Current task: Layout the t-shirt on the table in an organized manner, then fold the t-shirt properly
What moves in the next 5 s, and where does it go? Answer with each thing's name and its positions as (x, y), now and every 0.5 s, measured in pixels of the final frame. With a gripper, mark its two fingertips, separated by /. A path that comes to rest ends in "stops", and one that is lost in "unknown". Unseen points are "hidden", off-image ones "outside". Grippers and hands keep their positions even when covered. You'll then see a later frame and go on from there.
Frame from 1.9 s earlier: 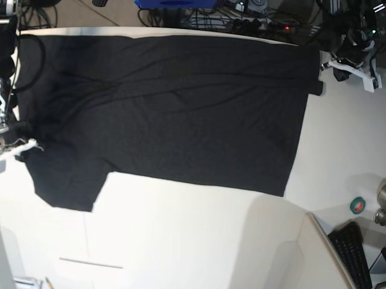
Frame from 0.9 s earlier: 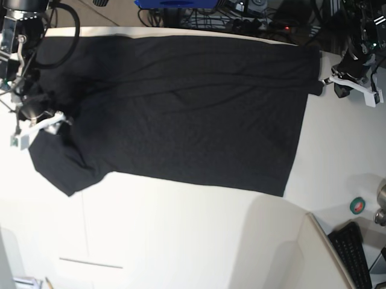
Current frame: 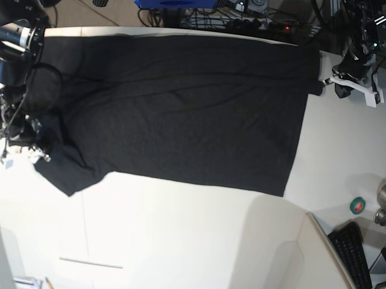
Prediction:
black t-shirt: (166, 110) (166, 110) (167, 109) (167, 109) (167, 107) (164, 103) (161, 100) (161, 99) (161, 99) (163, 103) (165, 108)
robot's left gripper: (338, 96)/(338, 96) (337, 106)/(337, 106) (315, 160)/(291, 170) (285, 160)/(276, 163) (286, 157)/(285, 157) (290, 128)/(289, 128) (300, 114)/(275, 119) (304, 144)/(280, 153) (299, 143)/(287, 147) (286, 151)/(285, 152) (290, 195)/(289, 195)
robot's right gripper: (43, 157)/(32, 144) (34, 149)/(34, 148) (26, 164)/(25, 164) (22, 163)/(22, 162) (23, 162)/(22, 162) (23, 163)/(22, 162) (22, 163)/(22, 163) (20, 164)/(20, 164) (20, 163)/(20, 163) (28, 170)/(27, 169) (15, 197)/(15, 197)

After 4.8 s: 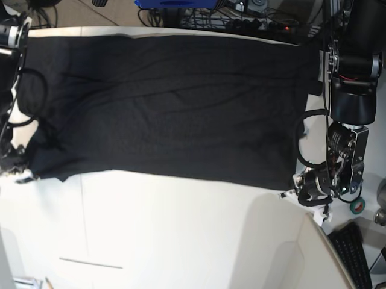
black t-shirt: (166, 108) (165, 108) (164, 108) (166, 102) (163, 90) (163, 81) (163, 79) (164, 77) (165, 75) (166, 73) (166, 85)
robot's left gripper: (290, 190)/(290, 191) (290, 196)/(289, 196) (286, 184)/(286, 184) (303, 172)/(302, 172) (296, 122)/(295, 122) (312, 87)/(312, 87) (312, 80)/(312, 80) (323, 74)/(322, 74) (333, 75)/(314, 75) (311, 97)/(311, 97) (291, 101)/(291, 101)
robot's right gripper: (20, 183)/(20, 183) (20, 191)/(20, 190) (18, 177)/(18, 177) (8, 162)/(8, 162) (15, 124)/(14, 124) (12, 108)/(12, 108) (17, 89)/(17, 88) (18, 76)/(18, 76) (27, 71)/(20, 69) (25, 97)/(25, 97) (24, 86)/(24, 86)

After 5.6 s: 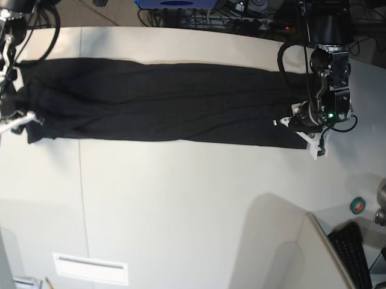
robot's left gripper: (295, 124)/(295, 124) (294, 122)/(294, 122) (295, 116)/(294, 116) (294, 118)/(293, 118) (296, 125)/(296, 125) (310, 127)/(310, 127) (329, 130)/(294, 131) (321, 108)/(290, 109) (308, 107)/(302, 107) (333, 125)/(331, 125) (265, 123)/(263, 122)
robot's right gripper: (18, 133)/(18, 133) (25, 142)/(25, 142) (17, 138)/(17, 138) (37, 148)/(37, 148) (36, 150)/(36, 150) (44, 138)/(44, 138) (43, 136)/(43, 136) (43, 129)/(43, 129) (41, 132)/(41, 132) (37, 130)/(37, 130) (37, 131)/(37, 131)

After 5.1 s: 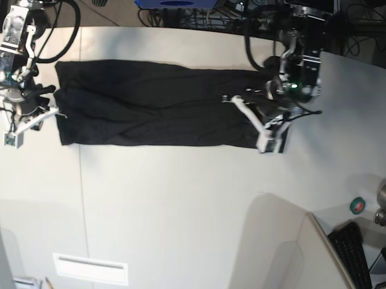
robot's left gripper: (245, 122)/(243, 121) (215, 116)/(212, 116) (211, 113)/(209, 112) (205, 111)/(203, 111) (191, 109)/(158, 94) (243, 117)/(243, 117) (221, 128)/(220, 128) (177, 135)/(177, 135) (209, 82)/(209, 82) (310, 105)/(310, 105) (291, 111)/(291, 111)
robot's right gripper: (36, 131)/(36, 131) (29, 129)/(29, 129) (29, 132)/(29, 132) (30, 132)/(30, 132) (30, 131)/(30, 131) (30, 129)/(30, 129) (31, 130)/(31, 130) (31, 130)/(31, 130) (31, 132)/(31, 132) (45, 123)/(31, 114) (70, 108)/(56, 102)

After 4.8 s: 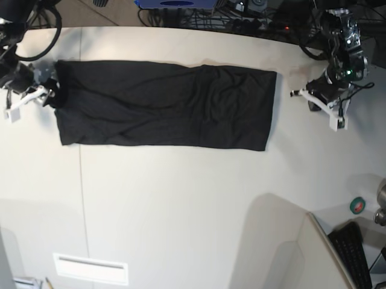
black t-shirt: (162, 105) (163, 106) (158, 107) (154, 104) (154, 98) (154, 85) (147, 83) (139, 78) (137, 79) (130, 87) (121, 125)
robot's left gripper: (311, 109)/(311, 110) (277, 121)/(277, 121) (255, 135)/(255, 135) (225, 133)/(224, 133) (204, 124)/(204, 124) (216, 98)/(216, 98) (220, 76)/(220, 76) (207, 74)/(207, 74) (173, 54)/(173, 54) (161, 73)/(161, 73) (149, 113)/(149, 113)
robot's right gripper: (58, 109)/(45, 101) (87, 110)/(73, 107) (82, 114)/(80, 114) (82, 130)/(80, 130) (128, 127)/(125, 126) (129, 112)/(127, 112) (98, 109)/(96, 108) (93, 109)/(90, 108) (84, 119)/(82, 118) (82, 129)/(80, 128) (64, 157)/(62, 156)

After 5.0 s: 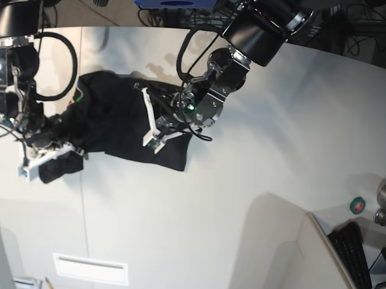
black t-shirt: (121, 125) (118, 120) (123, 119) (127, 119) (131, 120) (139, 120) (142, 120) (146, 120) (149, 119) stops
robot's left gripper: (149, 113)/(149, 113) (147, 108)/(147, 108) (146, 111)/(146, 111) (242, 137)/(242, 137) (201, 106)/(201, 106) (194, 96)/(194, 96) (276, 111)/(276, 111) (317, 115)/(317, 115) (316, 109)/(316, 109) (338, 111)/(338, 111) (337, 111)/(336, 111)
robot's right gripper: (64, 157)/(62, 156) (62, 126)/(60, 124) (77, 132)/(75, 131) (84, 131)/(82, 129) (93, 140)/(91, 139) (125, 150)/(123, 148) (125, 145)/(123, 143) (147, 143)/(145, 142) (208, 151)/(195, 148) (162, 108)/(162, 108) (202, 105)/(202, 105)

